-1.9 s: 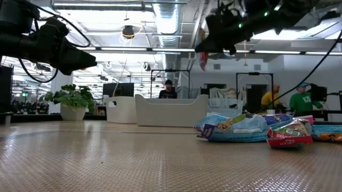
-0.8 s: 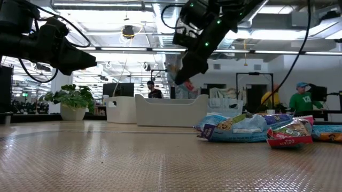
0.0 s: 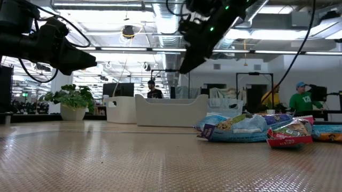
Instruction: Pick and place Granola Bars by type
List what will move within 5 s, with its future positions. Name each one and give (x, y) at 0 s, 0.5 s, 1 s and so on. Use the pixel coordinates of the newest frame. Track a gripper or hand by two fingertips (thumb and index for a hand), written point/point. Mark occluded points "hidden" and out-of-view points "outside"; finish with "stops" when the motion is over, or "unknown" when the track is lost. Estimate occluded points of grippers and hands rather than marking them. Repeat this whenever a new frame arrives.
purple and blue granola bar: (219, 124) (219, 124) (219, 124) (218, 124) (215, 125) (190, 109) (150, 70) (141, 43) (147, 52) (143, 63) hidden
robot's right gripper: (181, 72)/(183, 73) (214, 72)/(220, 76) (214, 92)/(225, 96) (203, 115)/(217, 119) (205, 130)/(218, 132) (200, 126)/(203, 127) (137, 62)/(139, 65) (140, 39)/(142, 40) (146, 54)/(148, 54) (136, 74)/(137, 74) (139, 85)/(141, 83)

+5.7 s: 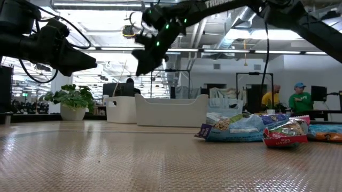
purple and blue granola bar: (242, 128) (242, 128) (242, 128) (242, 128) (242, 128) (241, 128) (207, 114) (154, 63) (126, 32) (140, 45) (154, 58)
robot's right gripper: (136, 74)/(142, 73) (138, 56)/(142, 63) (153, 63)/(154, 68) (223, 81)/(209, 85) (257, 113)/(241, 112) (258, 137)/(244, 135) (220, 125)/(219, 125) (128, 51)/(129, 52) (121, 26)/(121, 27) (133, 48)/(134, 49) (152, 61)/(152, 60)

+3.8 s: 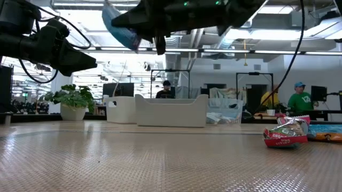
purple and blue granola bar: (121, 27) (135, 40) (149, 52) (150, 68) (145, 83) hidden hidden hidden hidden hidden hidden
robot's right gripper: (116, 23)/(116, 25) (127, 41)/(127, 42) (146, 55)/(146, 55) (147, 71)/(148, 71) (142, 82)/(142, 80) (142, 83)/(143, 79) (139, 58)/(143, 59) (137, 59)/(139, 62) (203, 69)/(199, 75) (315, 90)/(282, 87) (312, 114)/(280, 106)

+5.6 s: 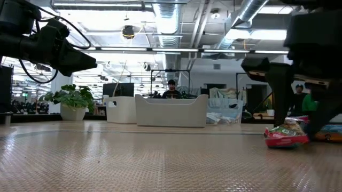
red and blue granola bar: (287, 133) (234, 90) (194, 66) (171, 67) (177, 84) hidden hidden hidden hidden hidden hidden
robot's right gripper: (298, 138)/(275, 130) (268, 121)/(266, 121) (172, 46)/(172, 46) (163, 60)/(164, 60) (181, 88)/(181, 88) (177, 87)/(181, 88) (181, 62)/(179, 72) (293, 102)/(278, 109) outside/(327, 120) outside outside

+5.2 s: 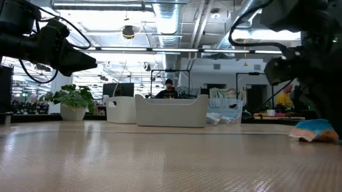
orange and blue granola bar: (321, 131) (228, 78) (203, 69) (196, 70) (204, 79) (215, 94) (217, 114) stops
clear textured mat with taped edges: (174, 155) (191, 143) (182, 145) (165, 151) (161, 153) stops
robot's right gripper: (339, 139)/(336, 139) (230, 77)/(229, 79) (198, 61)/(198, 62) (187, 69)/(188, 70) (201, 77)/(202, 77) (212, 95)/(214, 94) (209, 92)/(214, 91) (244, 62)/(238, 64) (285, 45)/(267, 51) (300, 33)/(280, 40) (295, 34)/(277, 39)

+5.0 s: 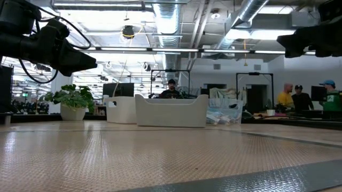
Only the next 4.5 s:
clear textured mat with taped edges: (161, 153) (161, 153) (162, 153) (166, 154) (170, 155) stops
human hand: outside (255, 105)/(259, 114) (281, 136)/(272, 138) outside outside outside outside outside outside outside

